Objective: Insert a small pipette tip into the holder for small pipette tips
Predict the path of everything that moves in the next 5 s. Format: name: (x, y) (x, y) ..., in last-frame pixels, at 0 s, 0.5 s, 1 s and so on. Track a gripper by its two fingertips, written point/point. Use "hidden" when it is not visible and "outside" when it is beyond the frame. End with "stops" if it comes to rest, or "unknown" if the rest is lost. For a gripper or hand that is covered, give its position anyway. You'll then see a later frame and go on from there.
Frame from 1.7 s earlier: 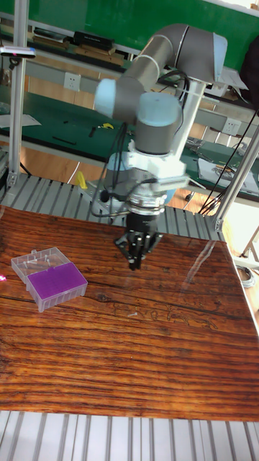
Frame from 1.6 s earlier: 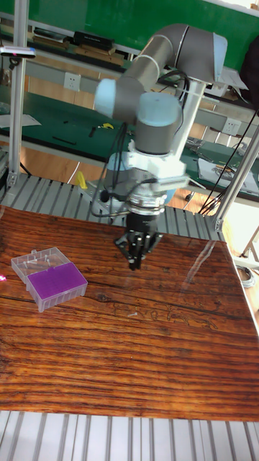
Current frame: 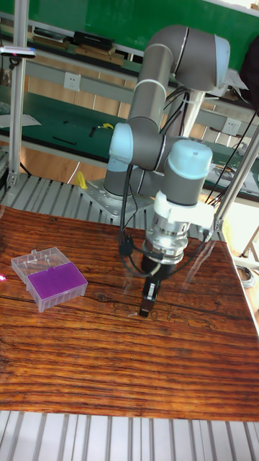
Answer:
black two-finger gripper: (144, 316)/(144, 310) (144, 317)/(143, 310) (143, 319)/(141, 310) (143, 320)/(139, 310) (141, 320)/(138, 310) (141, 318)/(138, 309) (141, 317)/(138, 308) (141, 317)/(138, 310) stops

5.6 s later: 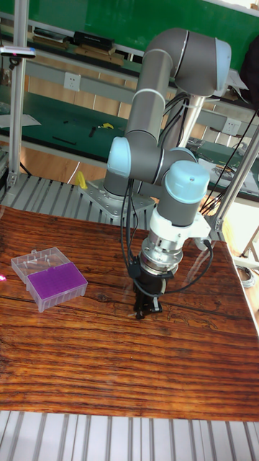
small clear pipette tip: (133, 314) (132, 313) (134, 306) (134, 298) (131, 290) (127, 283) (118, 273) (108, 262) (103, 260) (95, 257) (88, 254)
black two-finger gripper: (140, 318)/(138, 311) (139, 315)/(138, 311) (141, 308)/(140, 305) (142, 299)/(142, 297) (137, 292)/(138, 289) (133, 285)/(134, 282) (125, 274)/(126, 272) (115, 262)/(117, 260) (109, 260)/(111, 257) (101, 256)/(103, 254) (93, 253)/(96, 250)

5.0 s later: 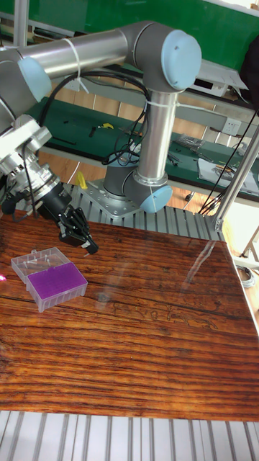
small clear pipette tip: (88, 254) (75, 254) (76, 259) (77, 264) (77, 268) (74, 271) (71, 273) (71, 276) (72, 278) (73, 280) (73, 281)
black two-finger gripper: (93, 253)/(96, 250) (79, 252)/(82, 250) (80, 257)/(82, 254) (81, 262)/(83, 259) (81, 266)/(83, 263) (78, 269)/(81, 266) (75, 272)/(78, 269) (74, 274)/(77, 271) (75, 276)/(78, 273) (75, 278)/(78, 275) (75, 279)/(78, 276)

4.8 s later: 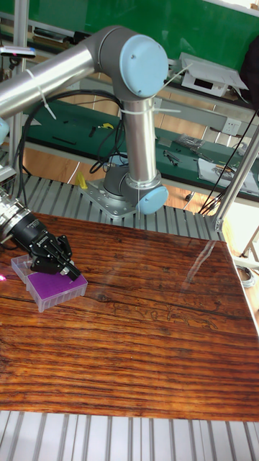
small clear pipette tip: (73, 281) (73, 280) (73, 279) (74, 276) (75, 273) (75, 274) (75, 276) (75, 278) (75, 280) (75, 283) (75, 285)
black two-finger gripper: (75, 279)/(78, 276) (75, 278)/(78, 275) (76, 278)/(78, 274) (76, 274)/(79, 270) (77, 271)/(80, 268) (77, 272)/(80, 268) (77, 274)/(80, 270) (77, 277)/(80, 273) (76, 279)/(80, 275) (76, 281)/(80, 278) (76, 284)/(79, 280)

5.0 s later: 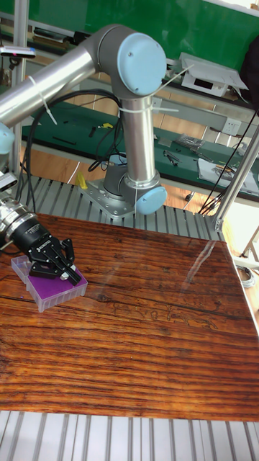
small clear pipette tip: (75, 285) (75, 285) (76, 286) (69, 291) (70, 290) (73, 287) (75, 285) (73, 287) (71, 289) (71, 289) (67, 283)
black two-finger gripper: (76, 284)/(79, 280) (76, 284)/(80, 280) (76, 284)/(80, 280) (69, 291)/(73, 287) (70, 289)/(74, 286) (74, 286)/(78, 282) (75, 284)/(79, 281) (73, 286)/(77, 282) (72, 287)/(76, 283) (72, 288)/(76, 284) (68, 281)/(72, 277)

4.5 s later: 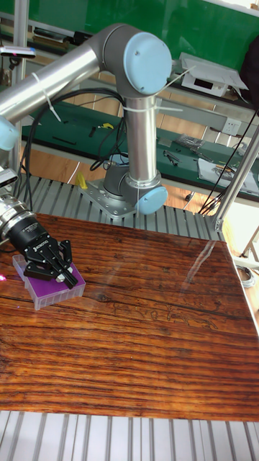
small clear pipette tip: (71, 289) (67, 283) (65, 276) (66, 271) (68, 274) (70, 277) (70, 277) (70, 278) stops
black two-finger gripper: (72, 288)/(76, 284) (68, 281)/(72, 277) (65, 275)/(69, 271) (66, 270)/(70, 266) (69, 272)/(73, 268) (71, 275)/(74, 271) (71, 276)/(74, 272) (71, 277)/(74, 273) stops

